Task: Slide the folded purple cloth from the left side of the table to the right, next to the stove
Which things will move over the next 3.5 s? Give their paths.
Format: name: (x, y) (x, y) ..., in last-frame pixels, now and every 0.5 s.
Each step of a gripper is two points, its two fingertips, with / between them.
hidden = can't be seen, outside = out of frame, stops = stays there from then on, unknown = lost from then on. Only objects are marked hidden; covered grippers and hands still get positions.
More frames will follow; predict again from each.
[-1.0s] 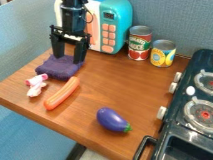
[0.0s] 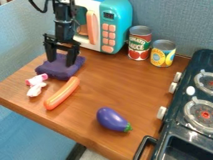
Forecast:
folded purple cloth: (60, 66) (60, 66) (60, 66) (78, 71) (95, 76) (112, 81) (130, 89) (137, 93)
black robot gripper: (52, 61)/(69, 66) (45, 63)/(63, 69) (45, 67)/(62, 71) (62, 72)/(79, 77) (79, 77)/(97, 82) (96, 82)/(114, 88) (113, 88)/(131, 96) (122, 91)/(142, 100)

